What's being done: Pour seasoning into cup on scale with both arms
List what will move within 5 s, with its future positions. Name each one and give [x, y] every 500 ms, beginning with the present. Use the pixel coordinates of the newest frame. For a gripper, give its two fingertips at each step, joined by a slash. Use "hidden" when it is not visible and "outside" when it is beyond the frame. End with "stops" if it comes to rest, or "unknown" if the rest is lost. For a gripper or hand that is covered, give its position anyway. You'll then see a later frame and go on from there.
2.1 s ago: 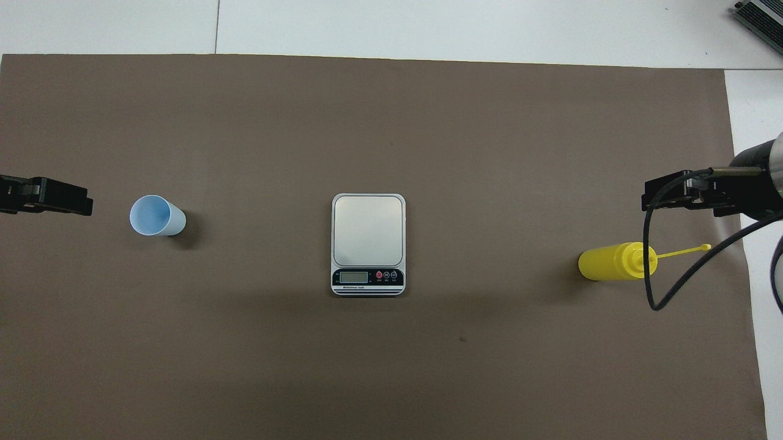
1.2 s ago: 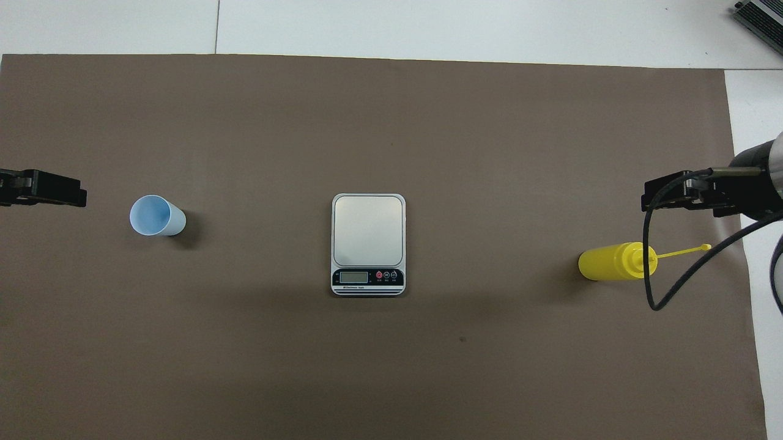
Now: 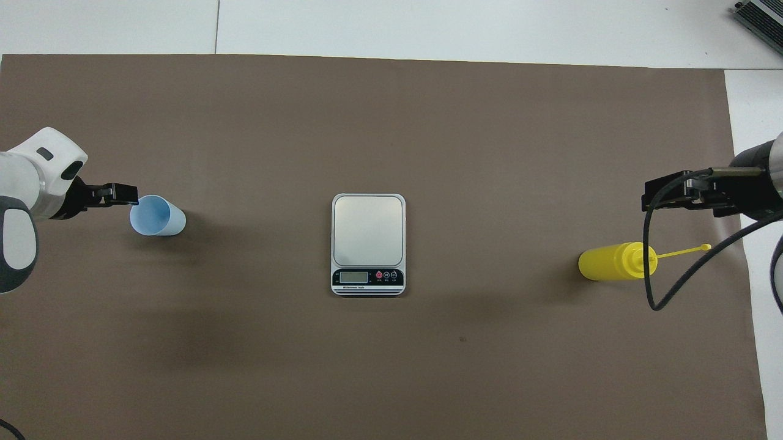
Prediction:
light blue cup: [158, 216] [158, 216] [158, 216] [160, 213] [167, 196] [215, 187] [291, 192] [334, 206] [363, 223] [369, 227] [367, 229]
robot's left gripper: [128, 193]/[78, 199] [136, 205]/[88, 213] [148, 216]/[102, 224] [141, 220]/[130, 222] [130, 200]/[128, 200] [187, 182]/[185, 182] [276, 189]/[274, 189] [320, 206]/[318, 207] [349, 229]/[348, 229] stops
robot's right gripper: [714, 207]/[645, 203] [714, 207]/[645, 203] [714, 207]/[645, 203] [714, 207]/[645, 203] [714, 207]/[645, 203] [714, 207]/[645, 203] [714, 208]/[645, 204] [730, 225]/[662, 217] [740, 250]/[680, 251] [730, 267]/[685, 288] [720, 268]/[688, 300]

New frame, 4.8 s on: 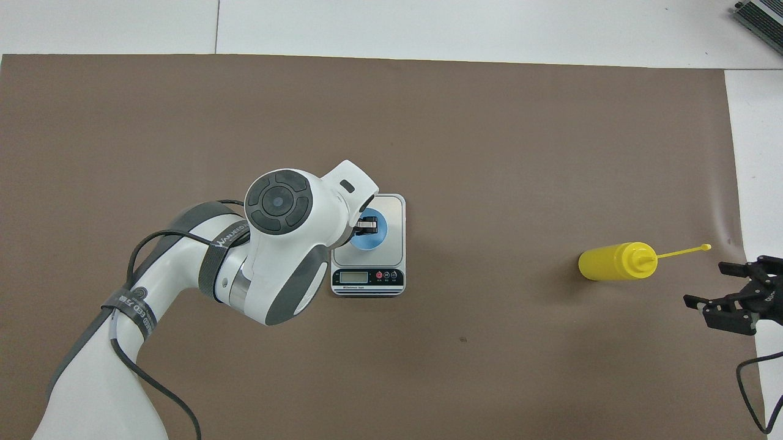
yellow squeeze bottle: [618, 262] [618, 262] [618, 262] [614, 261] [609, 259] [607, 256] [608, 250] [598, 217] [548, 202] [491, 200] [463, 187]
robot's left gripper: [350, 229]/[349, 229] [351, 228]/[348, 228] [365, 226]/[327, 228] [319, 196]/[267, 204] [232, 185]/[176, 191] [118, 203]/[54, 205] [101, 210]/[33, 210] [92, 209]/[23, 210] [79, 211]/[7, 211] stops
robot's right gripper: [727, 267]/[692, 297] [697, 265]/[670, 299] [658, 265]/[636, 299] [627, 257]/[606, 291] [609, 244]/[587, 276] [606, 234]/[583, 265] [592, 235]/[578, 254] [584, 208]/[570, 228] [540, 195]/[524, 216] [496, 191]/[479, 213] [474, 177]/[460, 202]

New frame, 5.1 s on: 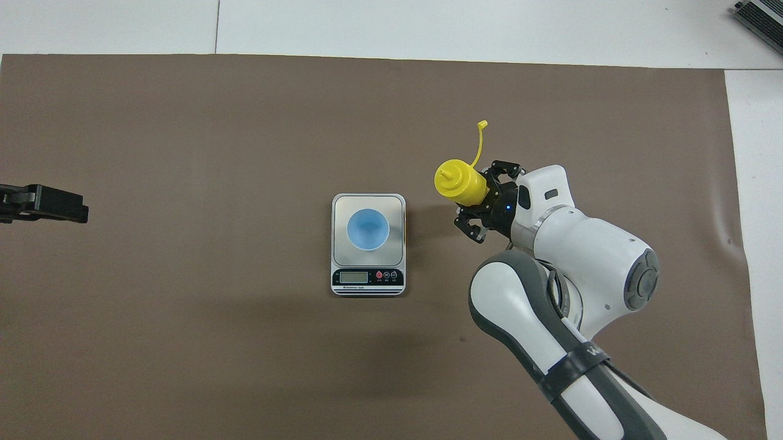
yellow squeeze bottle: [462, 185] [447, 183] [446, 186] [443, 193] [436, 198] [432, 198] [431, 202] [428, 201] [431, 199] [448, 182] [472, 178]
robot's right gripper: [474, 174]/[459, 199] [461, 166]/[448, 193] [465, 170]/[450, 197] [458, 172]/[451, 200] [446, 173]/[450, 200] [443, 174]/[450, 199] [436, 176]/[449, 200] [431, 176]/[447, 199] [435, 171]/[452, 195] [449, 158]/[463, 184] [494, 156]/[494, 186]

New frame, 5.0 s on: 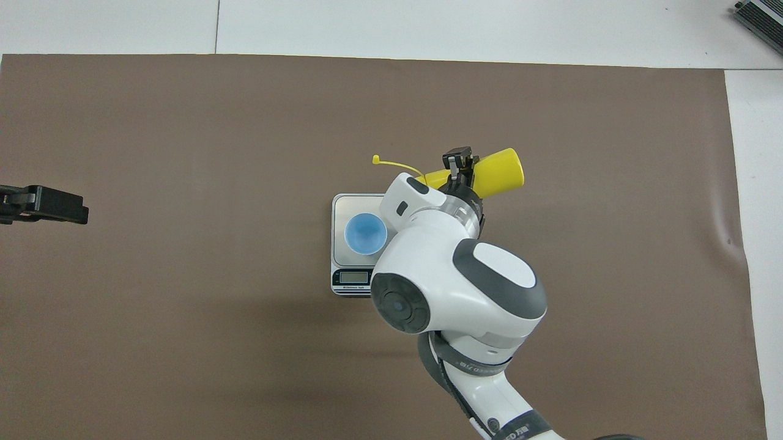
yellow squeeze bottle: [471, 178] [519, 177] [586, 187] [624, 211] [628, 245] [616, 254] [605, 252] [597, 251] stops
robot's right gripper: [492, 156]/[492, 186] [543, 158]/[529, 188] [598, 178]/[582, 207] [620, 198]/[605, 224] [614, 232]/[601, 257] [598, 235]/[585, 259] [583, 236]/[570, 259] [601, 221]/[580, 261] [628, 244]/[620, 288] [682, 215]/[675, 264] [710, 216]/[689, 265]

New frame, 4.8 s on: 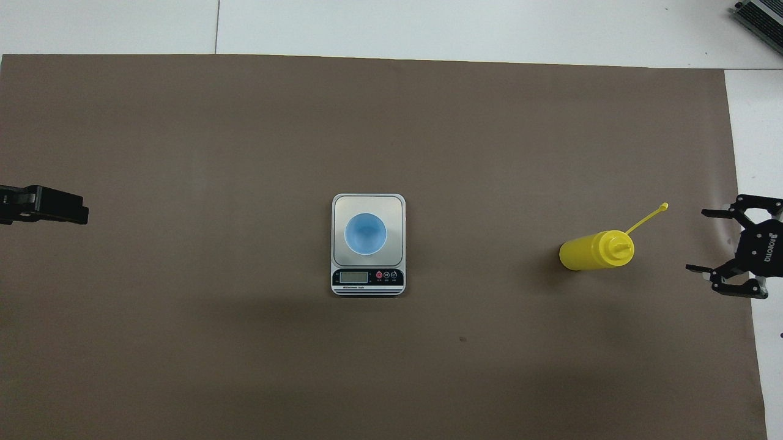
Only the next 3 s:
robot's right gripper: [708, 213]/[693, 264] [717, 212]/[679, 243] [720, 198]/[659, 200] [750, 192]/[680, 186] [760, 208]/[691, 190] [764, 214]/[695, 194] [755, 218]/[685, 205]

